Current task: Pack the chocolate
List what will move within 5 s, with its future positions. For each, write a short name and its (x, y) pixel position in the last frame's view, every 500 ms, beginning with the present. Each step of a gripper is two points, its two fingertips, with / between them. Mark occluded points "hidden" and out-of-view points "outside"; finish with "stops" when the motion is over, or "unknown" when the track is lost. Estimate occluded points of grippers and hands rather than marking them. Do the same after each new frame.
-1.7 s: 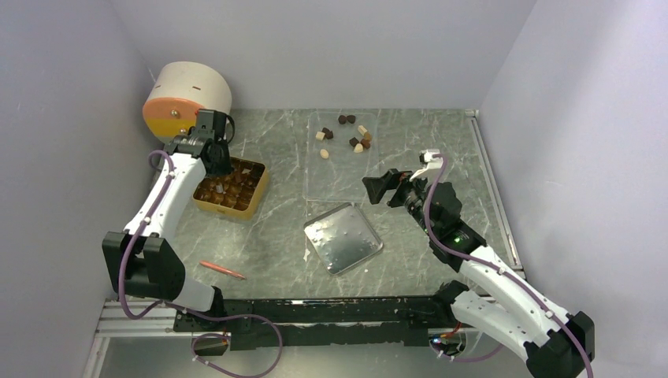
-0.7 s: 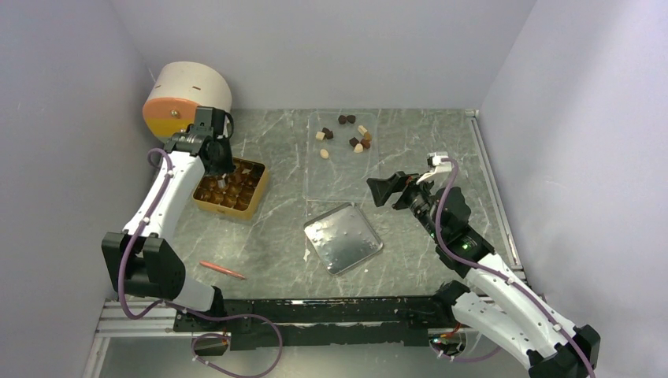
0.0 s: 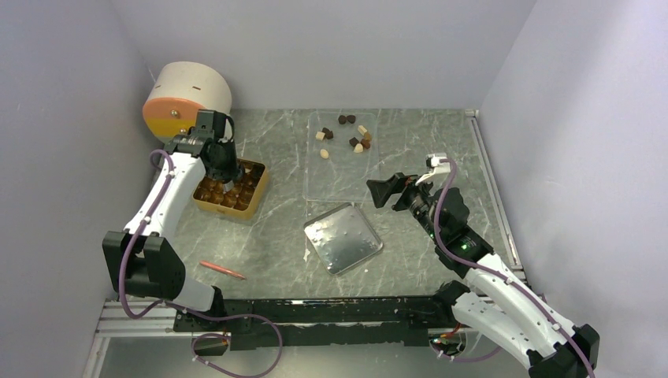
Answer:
metal tongs with black tips: (229, 170) (263, 158) (297, 146) (307, 140) (313, 138) (315, 140) (313, 138) (301, 135) (267, 147) (223, 166) (217, 170)
robot's left gripper: (231, 177)/(237, 177) (237, 167)/(243, 166) (290, 148)/(298, 148) (307, 137)/(315, 139) (308, 141)/(316, 143) (310, 142)/(317, 144) (310, 143)/(315, 144) (302, 134)/(307, 135) (267, 146)/(272, 146) (217, 167)/(224, 165) (208, 177)/(214, 176)

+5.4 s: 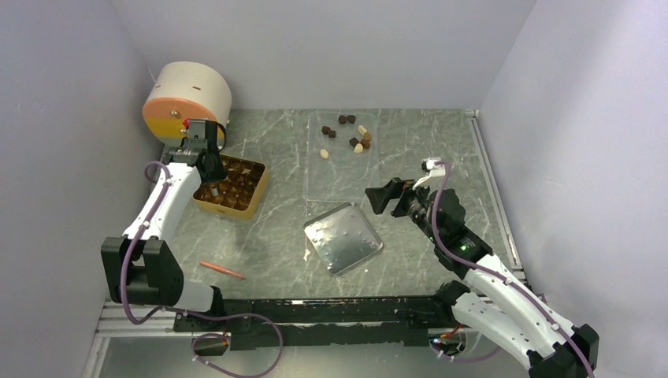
metal tongs with black tips: (212, 174) (221, 169) (241, 159) (272, 153) (314, 157) (319, 154) stops
robot's left gripper: (209, 179)/(217, 177) (210, 175)/(219, 173) (219, 159)/(227, 157) (272, 151)/(279, 151) (309, 156)/(317, 158) (314, 152)/(323, 154) (311, 157)/(321, 159) stops

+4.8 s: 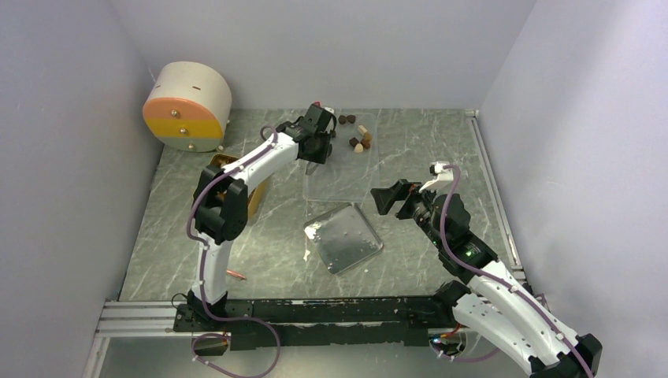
metal tongs with black tips: (320, 157) (320, 159) (318, 158) (317, 155) (313, 154) (315, 153) (315, 151) (315, 152) (314, 151) (312, 163) (316, 170)
robot's left gripper: (313, 159)/(322, 160) (315, 161)/(321, 163) (314, 162)/(320, 163) (314, 159)/(319, 160) (310, 156)/(316, 157) (312, 157)/(319, 159) (311, 151)/(318, 154) (311, 152)/(318, 155) (308, 151)/(315, 154) (307, 163)/(314, 166) (312, 172)/(319, 175)

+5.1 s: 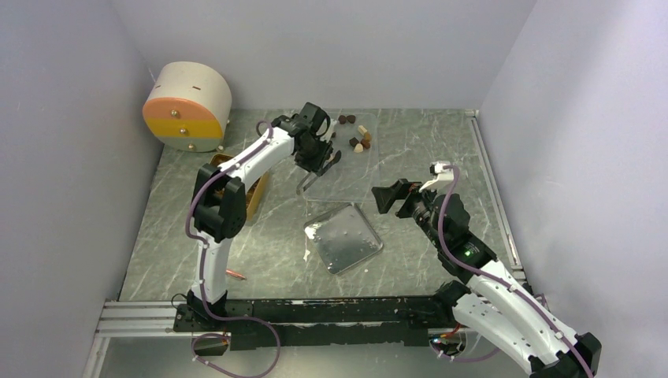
metal tongs with black tips: (317, 171) (318, 162) (317, 168) (316, 177) (315, 177) (314, 175) (314, 174) (315, 171) (318, 166) (328, 168) (328, 185)
oval white chocolate: (329, 156) (329, 157) hidden hidden hidden hidden hidden hidden hidden hidden (324, 143)
robot's left gripper: (313, 172)/(320, 175) (313, 161)/(321, 164) (311, 170)/(320, 173) (312, 180)/(320, 182) (311, 177)/(318, 180) (311, 177)/(317, 178) (311, 176)/(316, 177) (310, 173)/(314, 174) (314, 172)/(318, 173) (322, 173)/(327, 175) (324, 189)/(328, 191)
robot's right gripper: (375, 187)/(401, 187) (375, 187)/(401, 186) (375, 187)/(401, 187) (375, 187)/(401, 187) (376, 187)/(402, 186) (376, 187)/(402, 186) (376, 188)/(402, 187) (376, 189)/(402, 188) (373, 190)/(399, 190) (349, 195)/(369, 176) (342, 194)/(350, 161)

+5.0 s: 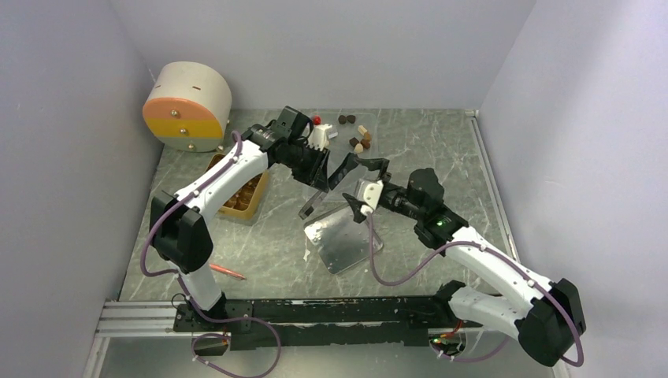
metal tongs with black tips: (328, 185) (328, 190) (324, 187) (323, 184) (323, 183) (325, 180) (325, 175) (318, 157) (320, 144) (318, 145) (314, 142)
robot's left gripper: (324, 189)/(328, 190) (325, 191)/(329, 192) (323, 186)/(327, 188) (313, 182)/(323, 187) (311, 184)/(322, 189) (313, 183)/(322, 186) (314, 181)/(319, 183) (311, 163)/(318, 165) (312, 153)/(320, 155) stops
robot's right gripper: (342, 194)/(352, 160) (336, 201)/(334, 173) (329, 186)/(329, 183) (325, 184)/(326, 179) (325, 183)/(326, 178) (327, 179)/(327, 173) (326, 192)/(333, 169) (339, 190)/(366, 173) (357, 187)/(386, 179) stops

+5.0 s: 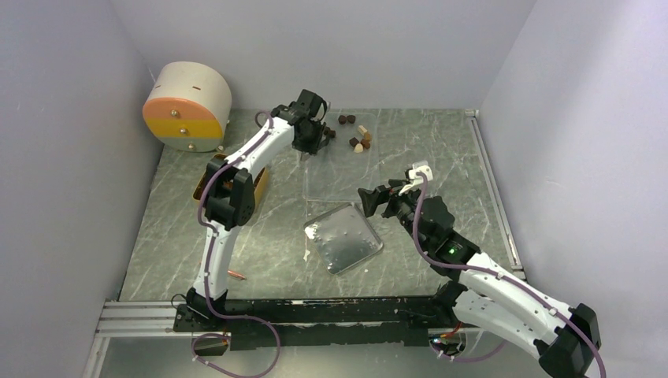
metal tongs with black tips: (314, 142) (312, 148) (310, 151) (308, 152) (299, 152) (270, 169) (244, 194) (241, 200) (246, 190) (262, 166) (286, 154)
robot's left gripper: (308, 152)/(315, 155) (306, 156)/(313, 158) (305, 159)/(311, 161) (303, 156)/(308, 157) (295, 162)/(301, 164) (264, 182)/(270, 182) (237, 206)/(244, 206) (237, 209)/(245, 210) (239, 205)/(248, 205) (255, 173)/(263, 174) (296, 158)/(303, 159)
robot's right gripper: (360, 188)/(389, 180) (362, 188)/(391, 179) (362, 188)/(391, 180) (362, 188)/(391, 180) (363, 188)/(392, 179) (365, 192)/(393, 182) (368, 194)/(396, 184) (368, 195)/(396, 184) (369, 194)/(397, 184) stops

